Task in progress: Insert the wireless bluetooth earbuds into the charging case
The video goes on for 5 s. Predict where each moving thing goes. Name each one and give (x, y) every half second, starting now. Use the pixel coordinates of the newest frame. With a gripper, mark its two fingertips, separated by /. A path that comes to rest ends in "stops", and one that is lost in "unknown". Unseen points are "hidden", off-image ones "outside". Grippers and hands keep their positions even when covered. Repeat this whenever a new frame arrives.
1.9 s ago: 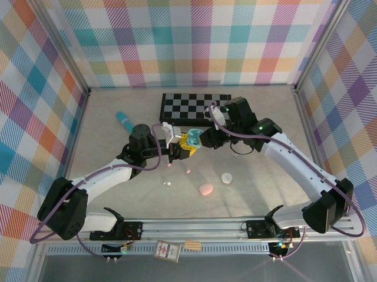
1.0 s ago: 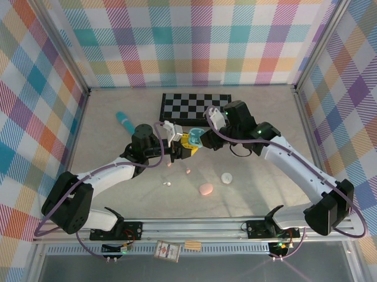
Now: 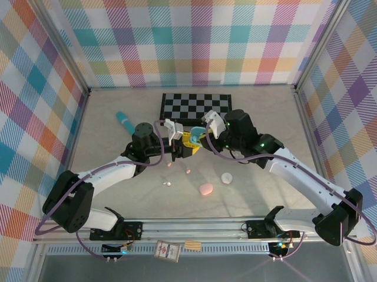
blue charging case: (198, 135) (199, 134) (200, 133) (199, 134) (199, 135) (199, 136) (197, 137) (195, 130) (200, 130) (204, 129) (207, 133)
robot's left gripper: (198, 140)/(199, 146) (199, 139)/(201, 145) (200, 137)/(201, 143) (200, 136)/(201, 143) (200, 136)/(201, 143) (199, 138)/(199, 145) (197, 136)/(199, 143) (195, 129)/(197, 136) (196, 128)/(198, 136) (184, 131)/(194, 151) (184, 153)/(195, 172)
robot's right gripper: (200, 139)/(203, 135) (201, 138)/(205, 134) (200, 138)/(205, 132) (200, 137)/(207, 130) (201, 135)/(210, 127) (198, 115)/(209, 111) (200, 129)/(211, 125) (199, 126)/(204, 133) (196, 127)/(197, 130) (206, 124)/(208, 126) (206, 134)/(209, 137)

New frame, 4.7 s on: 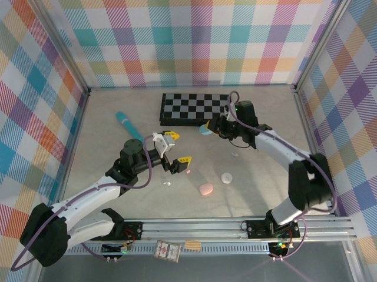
blue charging case: (206, 129) (207, 135) (209, 142) (209, 142) (209, 142) (209, 142) (209, 142) (209, 142) hidden hidden (209, 142)
pink charging case: (206, 189) (206, 189) (206, 189) (205, 180) (204, 172) (204, 167) (205, 165) (206, 151) stops
robot's left gripper: (180, 138)/(191, 157) (190, 162)/(200, 181) (197, 176)/(208, 194) (205, 183)/(209, 192) (204, 172)/(208, 179) (206, 161)/(209, 169) (206, 162)/(209, 171) (199, 146)/(206, 164) (203, 144)/(207, 157) (205, 144)/(208, 156) (206, 145)/(208, 156)
robot's right gripper: (206, 127)/(209, 129) (206, 137)/(210, 141) (211, 128)/(223, 134) (220, 132)/(232, 138) (222, 140)/(232, 145) (212, 161)/(217, 166) (207, 163)/(208, 165) (209, 148)/(209, 151) (209, 143)/(209, 145) stops

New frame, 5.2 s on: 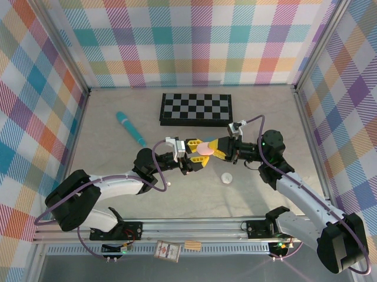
pink charging case: (206, 149) (204, 149) (203, 150) (202, 150) (202, 150) (201, 149) (199, 147) (192, 147) (178, 144) (165, 135) (161, 133)
robot's left gripper: (206, 145)/(209, 156) (206, 147)/(208, 155) (203, 147)/(204, 154) (202, 150)/(203, 157) (202, 149)/(203, 156) (202, 149)/(202, 155) (202, 151)/(202, 157) (192, 148)/(193, 155) (177, 146)/(180, 153) (163, 137)/(167, 142) (162, 136)/(166, 141)
robot's right gripper: (210, 145)/(209, 148) (210, 145)/(210, 149) (213, 140)/(220, 141) (207, 157)/(215, 142) (206, 154)/(216, 139) (207, 148)/(218, 133) (205, 135)/(219, 122) (218, 122)/(230, 120) (197, 151)/(208, 155) (180, 159)/(190, 159) (178, 164)/(187, 164)

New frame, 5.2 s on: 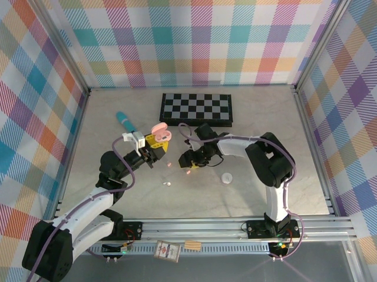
pink charging case: (161, 132) (153, 128) (145, 124) (141, 123) (141, 123) (141, 123) (142, 123) (142, 123) (143, 123) (143, 123) (146, 125)
pink earbud: (188, 172) (189, 173) (189, 174) hidden hidden hidden hidden (196, 172) (196, 172) (197, 172) (199, 168)
robot's left gripper: (162, 136)/(166, 141) (159, 134)/(163, 138) (145, 127)/(151, 130) (142, 127)/(148, 129) (142, 127)/(148, 130) (142, 127)/(148, 130) (143, 127)/(149, 130) (144, 127)/(149, 130) (144, 127)/(149, 130) stops
robot's right gripper: (180, 167)/(188, 167) (183, 171)/(192, 170) (178, 172)/(185, 166) (180, 179)/(185, 172) (183, 178)/(186, 173) (184, 176)/(186, 173) (190, 170)/(193, 167) (192, 170)/(199, 166) (193, 167)/(201, 166) (193, 171)/(199, 171) (195, 169)/(199, 169)

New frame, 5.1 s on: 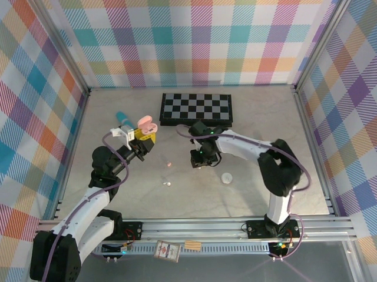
pink charging case: (147, 125) (168, 132) (183, 139) (184, 139) (184, 139) (184, 139) (184, 139) (184, 139) (176, 134) (172, 132) (172, 134)
pink earbud: (199, 167) hidden (186, 143) (186, 143) (186, 143) (186, 143) (186, 143) (186, 143) (178, 138) (175, 137) (174, 138)
robot's left gripper: (149, 130)/(154, 133) (170, 136)/(173, 142) (184, 142)/(185, 149) (185, 142)/(186, 149) (185, 142)/(186, 149) (185, 142)/(186, 149) (185, 142)/(186, 149) (185, 142)/(186, 149) (177, 137)/(179, 143) (171, 136)/(174, 143) (172, 138)/(174, 145)
robot's right gripper: (195, 166)/(199, 165) (194, 151)/(197, 149) (186, 144)/(188, 142) (186, 143)/(188, 141) (187, 142)/(189, 140) (186, 142)/(190, 139) (186, 142)/(191, 138) (189, 140)/(194, 136) (204, 138)/(210, 135) (197, 144)/(203, 146) (166, 150)/(172, 150)

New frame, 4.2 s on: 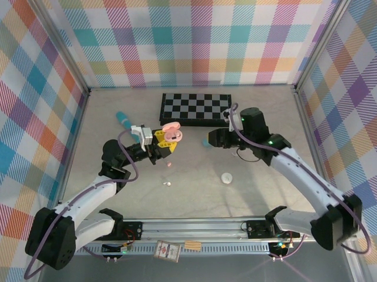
pink earbud: (169, 164) (169, 164) (169, 164) (169, 164) (169, 168) (170, 170) hidden hidden hidden (188, 159) hidden
robot's right gripper: (207, 138)/(214, 137) (185, 147)/(192, 149) (162, 152)/(168, 152) (162, 159)/(167, 159) (167, 164)/(173, 163) (161, 164)/(167, 160) (164, 172)/(169, 168) (166, 172)/(170, 168) (169, 170)/(172, 168) (179, 161)/(182, 160) (199, 150)/(203, 150)

